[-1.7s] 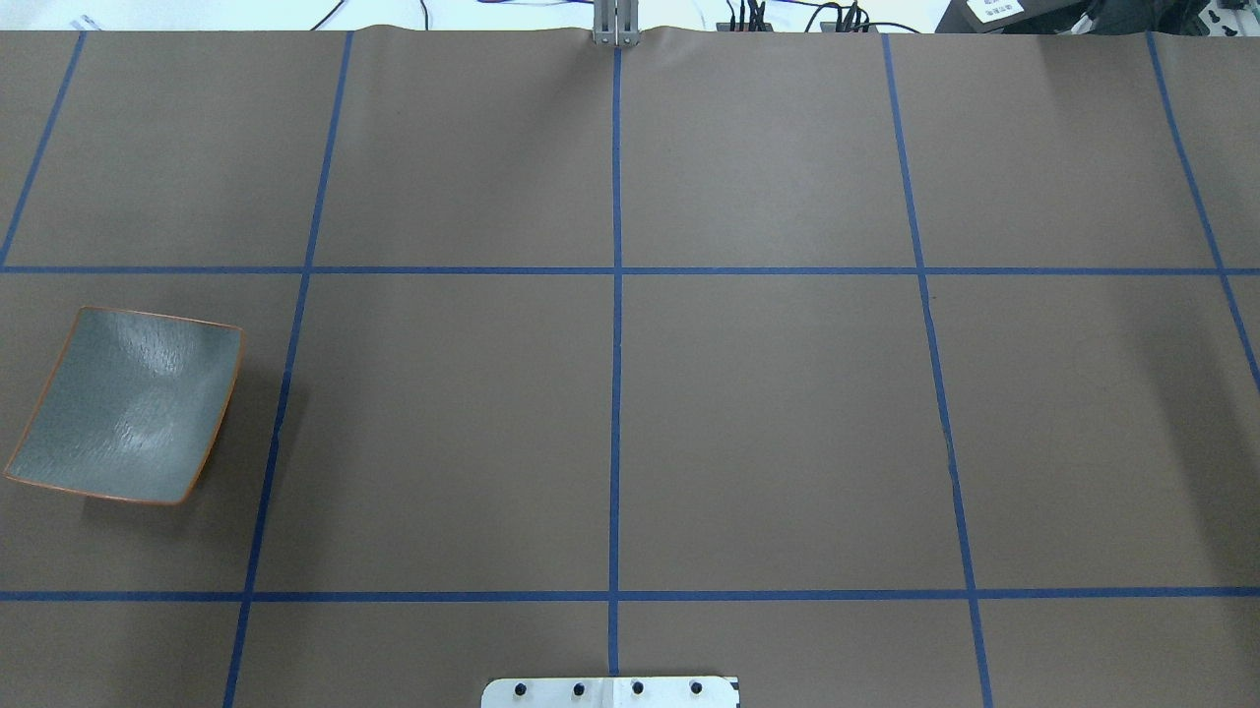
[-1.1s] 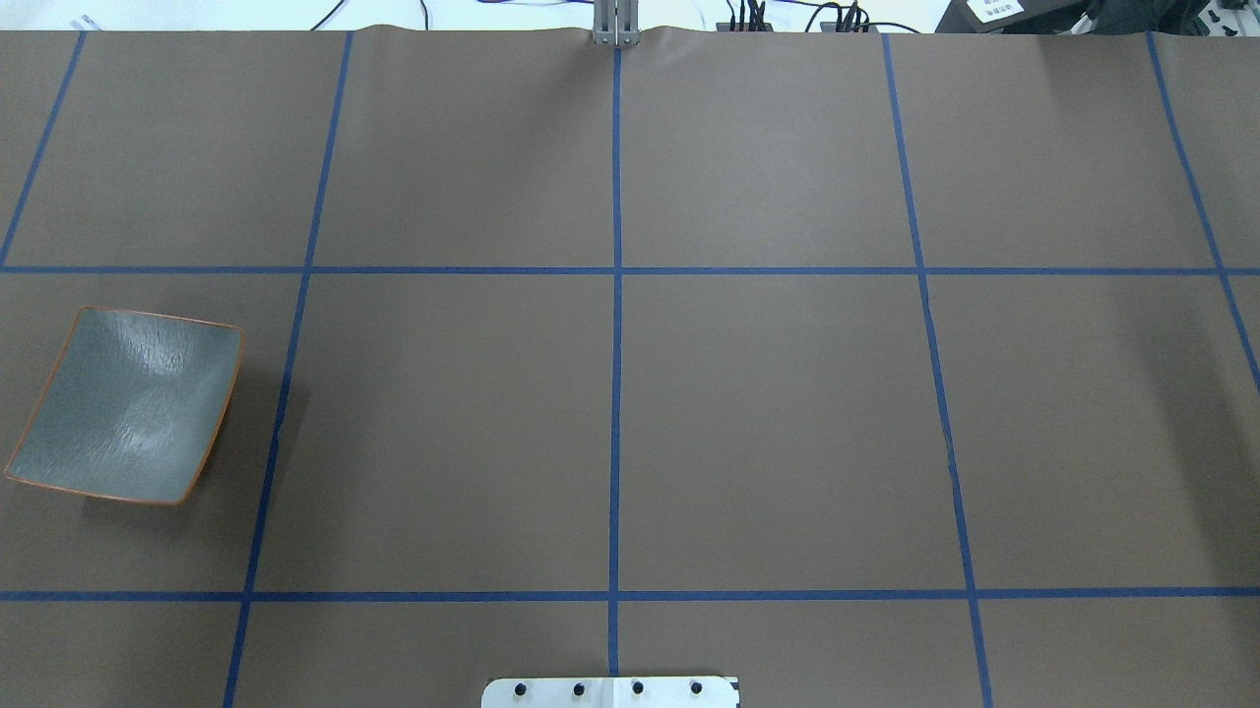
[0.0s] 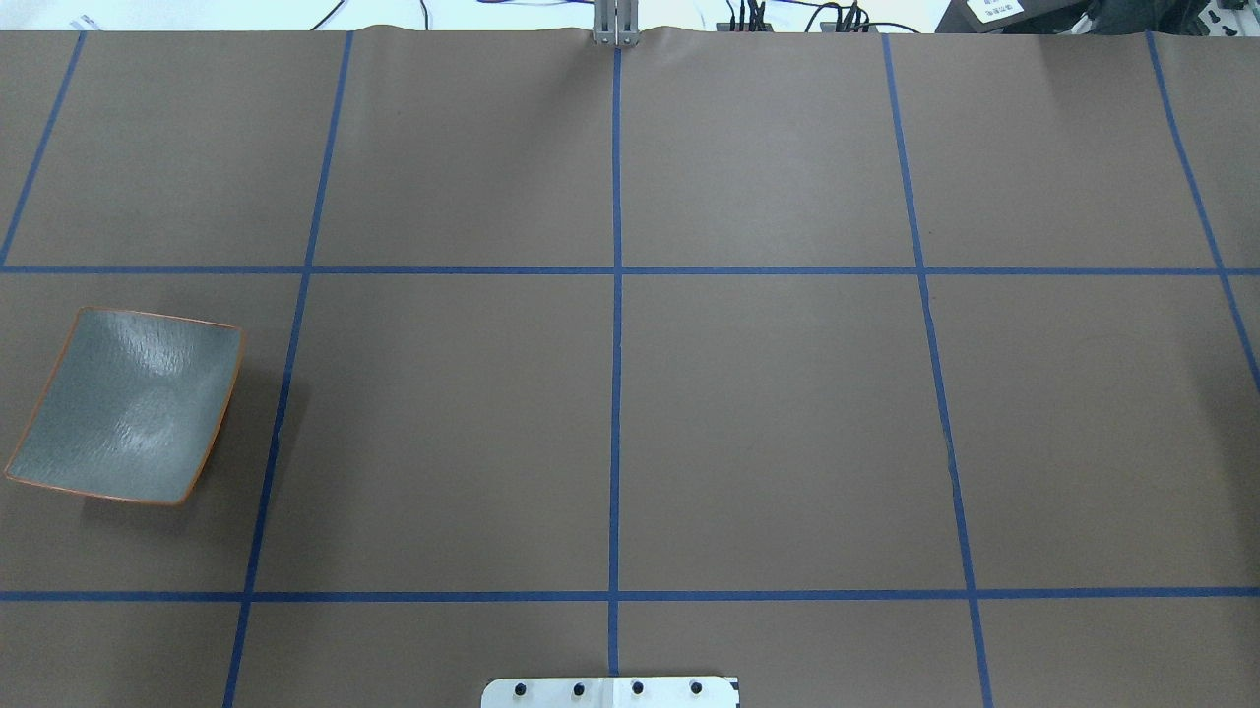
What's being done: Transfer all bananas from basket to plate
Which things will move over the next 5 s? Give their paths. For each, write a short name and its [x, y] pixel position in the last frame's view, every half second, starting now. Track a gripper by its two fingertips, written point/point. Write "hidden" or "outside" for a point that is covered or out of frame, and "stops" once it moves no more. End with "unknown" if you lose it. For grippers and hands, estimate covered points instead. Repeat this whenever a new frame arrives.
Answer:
yellow banana: hidden hidden hidden hidden hidden hidden hidden [1256, 285] [1137, 243] [999, 194] [860, 146]
robot's left gripper: outside outside outside outside outside outside outside outside outside outside/[8, 151] [187, 126]/[241, 143]
robot's right gripper: outside outside outside outside outside outside outside outside [1108, 107]/[1144, 119] [948, 82]/[981, 104] [852, 94]/[885, 122]

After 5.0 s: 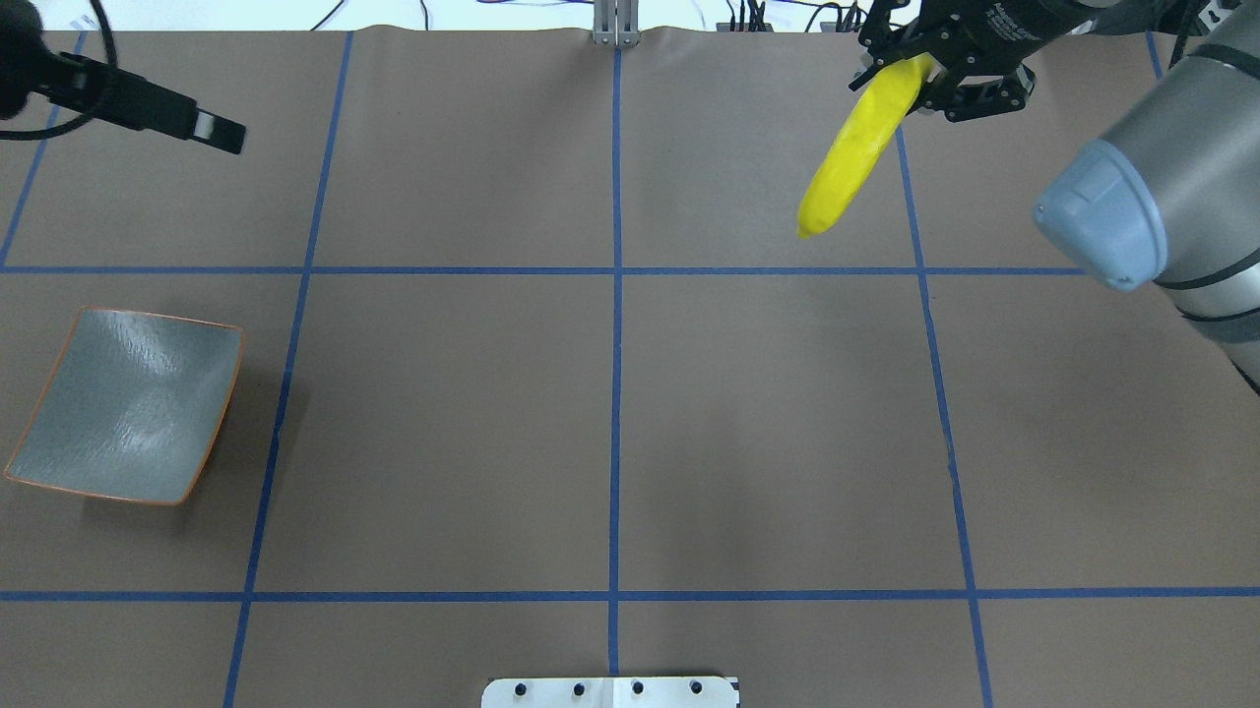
yellow banana: [860, 146] [792, 164] [724, 183] [658, 199] [633, 209] [626, 252] [616, 293] [609, 293] [604, 295] [603, 283] [518, 305]
robot's left gripper: [187, 126]/[241, 143] [388, 171]/[452, 180] [482, 211]/[550, 221] [537, 243]/[606, 259] [571, 272]/[636, 296] [576, 274]/[641, 299] [583, 285]/[647, 312] [606, 300]/[650, 319] [615, 305]/[645, 318] [608, 310]/[638, 321] [543, 336]/[570, 345]
robot's right gripper: [852, 94]/[885, 122] [764, 135]/[799, 163] [706, 151]/[743, 177] [664, 152]/[702, 178] [626, 157]/[665, 182] [618, 198]/[659, 223] [598, 228]/[642, 250] [588, 231]/[632, 253] [585, 231]/[635, 254] [586, 192]/[687, 238] [711, 148]/[802, 189]

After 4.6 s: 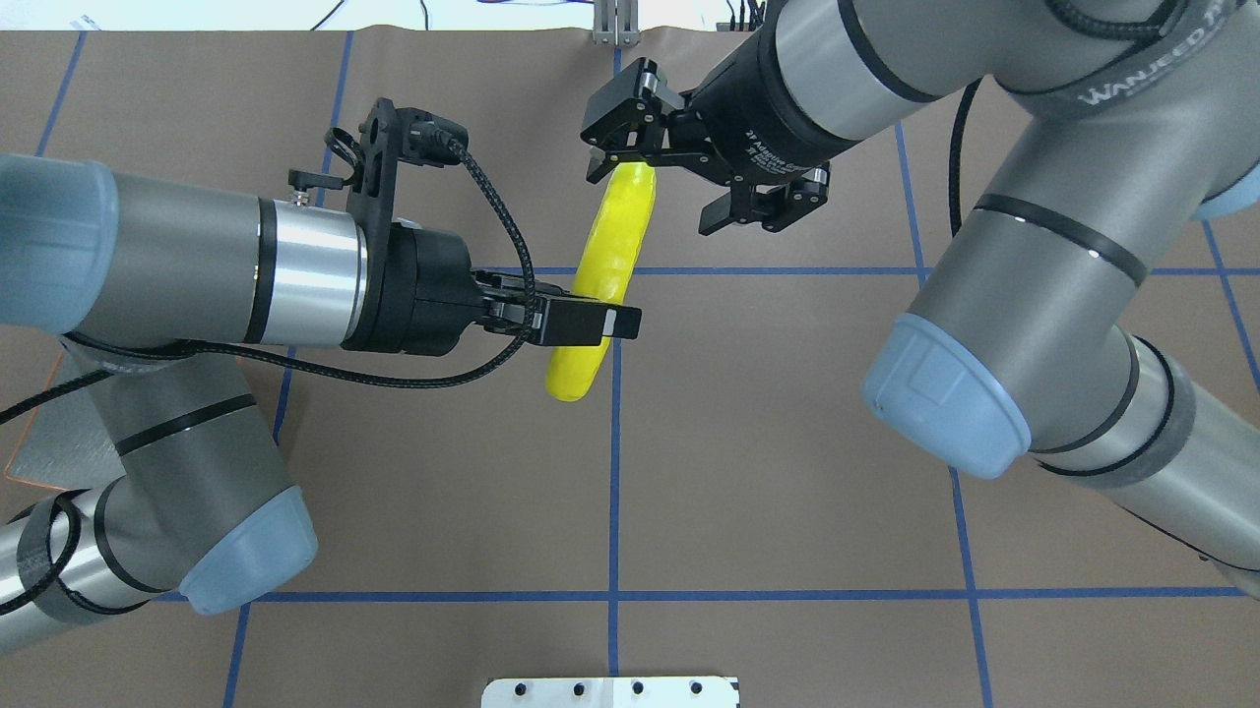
yellow banana: [602, 281] [505, 309] [399, 319] [257, 345] [123, 393] [108, 397] [117, 399] [125, 403] [132, 410] stops
robot's left gripper: [606, 311]/[635, 322] [525, 342]/[553, 350] [377, 344]/[403, 348] [209, 381]/[236, 388] [119, 416]/[150, 424] [105, 415]/[137, 423] [107, 408]/[151, 423] [104, 385]/[172, 411] [106, 370]/[172, 394] stops
robot's right gripper: [598, 183]/[698, 230] [736, 143]/[825, 181] [910, 126]/[993, 138] [1057, 149]/[1138, 142] [1186, 184]/outside outside outside outside outside outside outside

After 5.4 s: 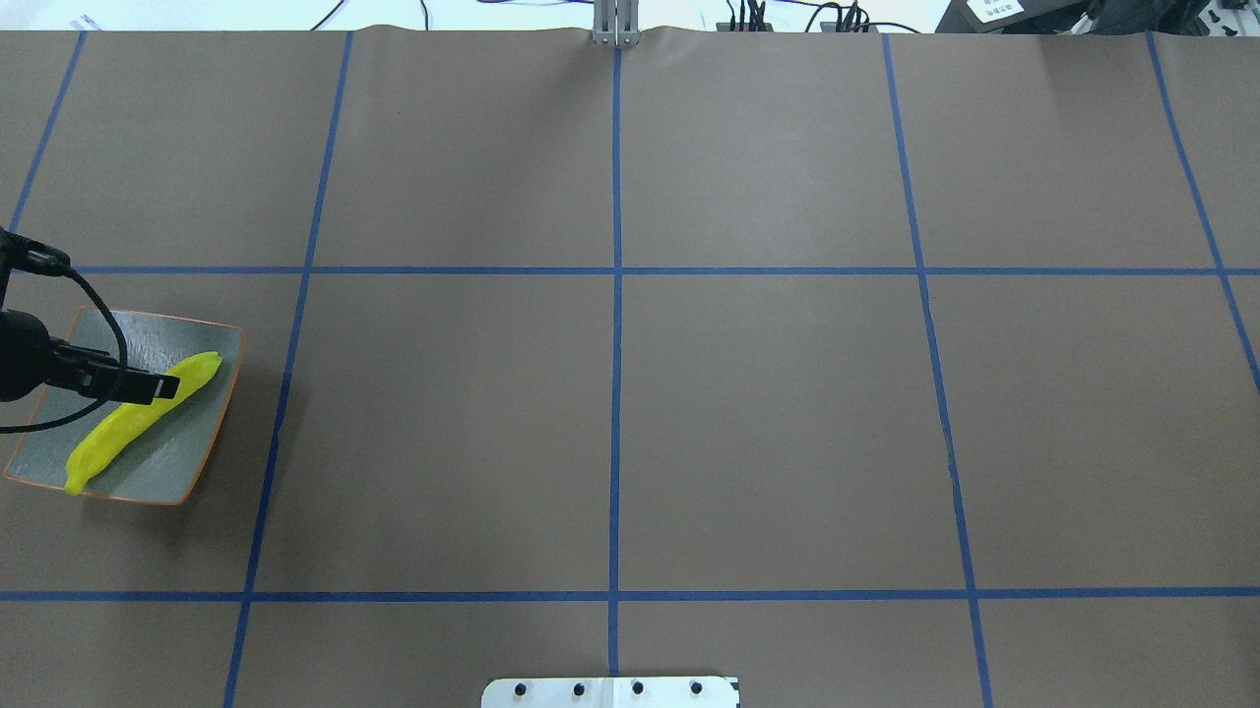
curved yellow banana: hidden hidden hidden hidden hidden hidden hidden hidden hidden [1080, 114] [917, 130]
robot's left gripper: [108, 362]/[174, 387] [109, 362]/[175, 387] [110, 362]/[175, 387] [110, 361]/[175, 386] [108, 362]/[174, 386] [111, 361]/[177, 386] [149, 341]/[212, 366] [229, 300]/[293, 314] [349, 264]/[412, 261] [421, 255]/[487, 219] [482, 239]/[547, 177]
robot's right gripper: outside outside outside outside outside outside outside outside [1251, 145]/outside [1072, 146]/[1097, 146] [913, 154]/[940, 157]

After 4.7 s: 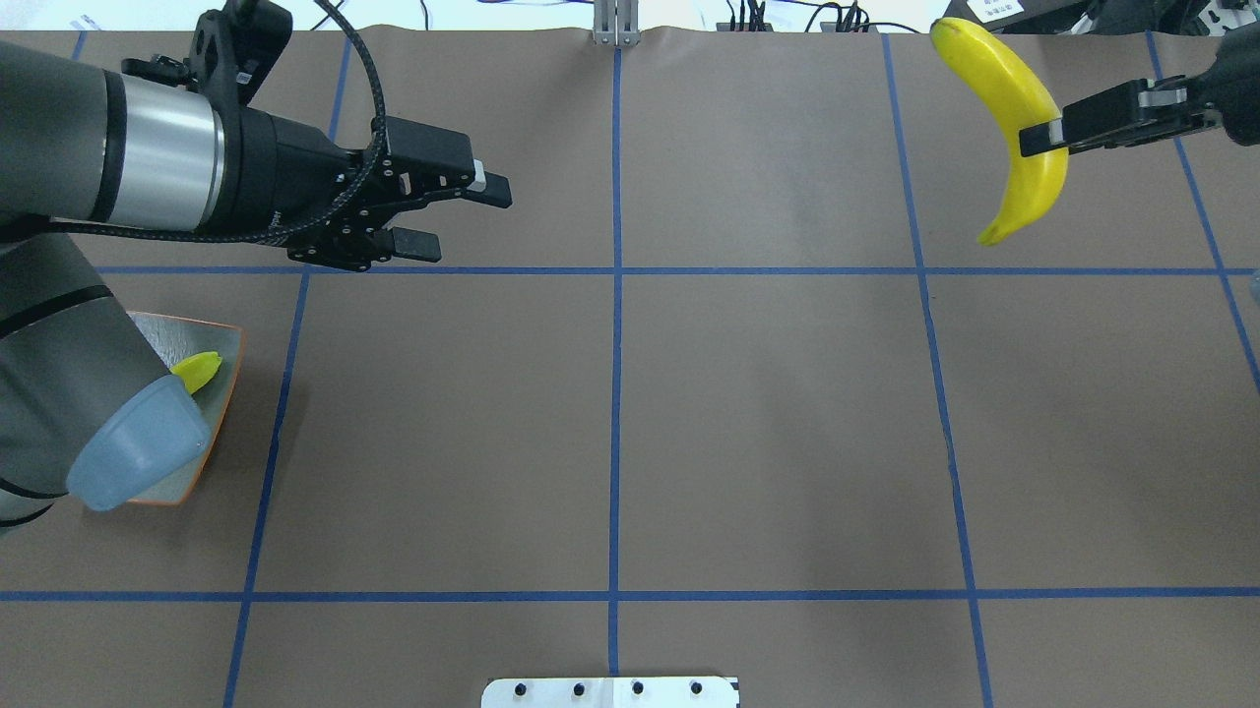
curved yellow banana: [1016, 122] [856, 137] [772, 159] [690, 213] [608, 266] [582, 286] [577, 292] [574, 296] [573, 297] [571, 299] [555, 303]
robot's left gripper: [443, 247]/[508, 197] [511, 236]/[577, 170] [532, 227]/[598, 154] [539, 219]/[603, 141] [541, 214]/[604, 136] [555, 219]/[612, 150] [572, 220]/[614, 171] [577, 223]/[614, 180] [586, 216]/[611, 188] [584, 216]/[609, 188] [567, 221]/[590, 193]
robot's right gripper: [1010, 152]/[1035, 153] [845, 171]/[873, 174] [699, 220]/[732, 224] [625, 275]/[661, 275] [585, 327]/[623, 325] [571, 344]/[610, 341] [566, 344]/[606, 341] [566, 344]/[605, 341] [559, 339]/[605, 335] [557, 330]/[642, 325] [638, 258]/[716, 261]

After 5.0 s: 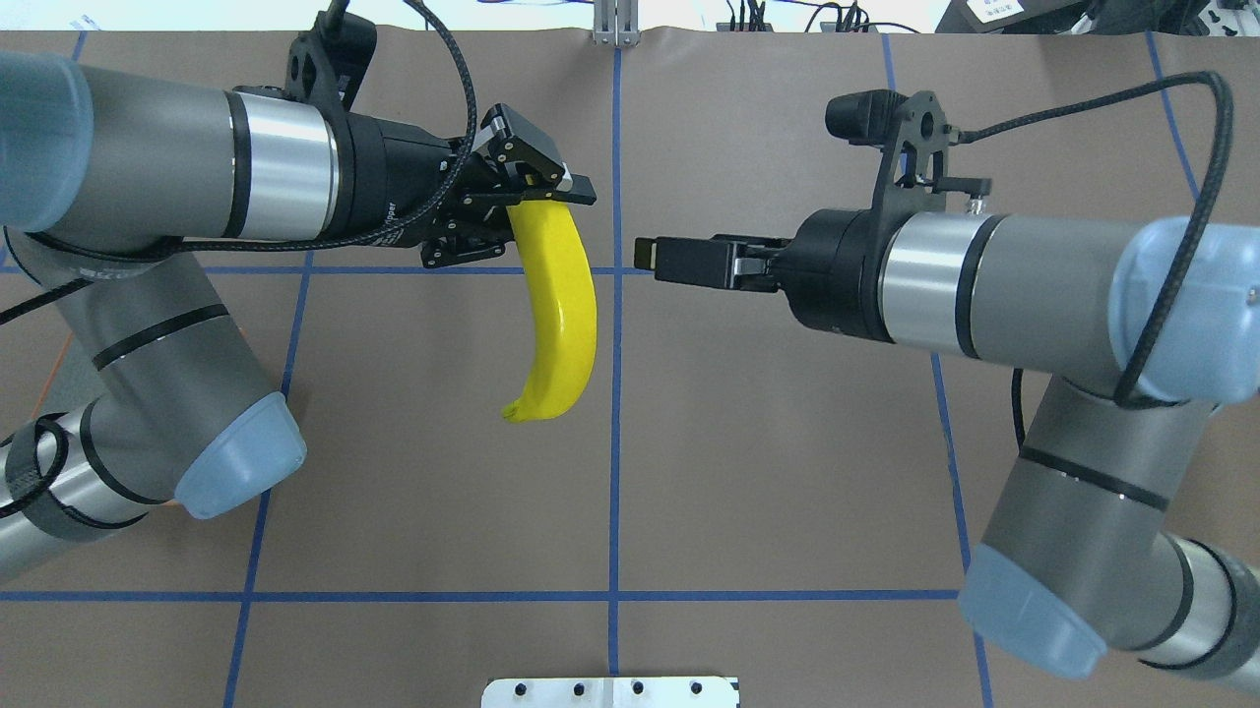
curved yellow banana: [555, 303] [472, 330] [350, 348] [221, 364] [134, 354] [68, 351] [86, 366] [118, 385] stops
robot's left gripper: [567, 221]/[590, 193] [489, 250]/[511, 226] [367, 287]/[389, 270] [245, 298]/[270, 289] [151, 289]/[182, 284] [63, 288]/[99, 285] [71, 313]/[107, 310] [56, 317]/[132, 313] [72, 309]/[161, 309] [105, 306]/[191, 308] [111, 304]/[197, 305]
robot's right gripper: [638, 258]/[716, 261] [795, 179]/[863, 185] [949, 173]/[1011, 166] [1097, 188]/[1156, 170] [1191, 192]/[1247, 168] outside outside outside outside outside outside

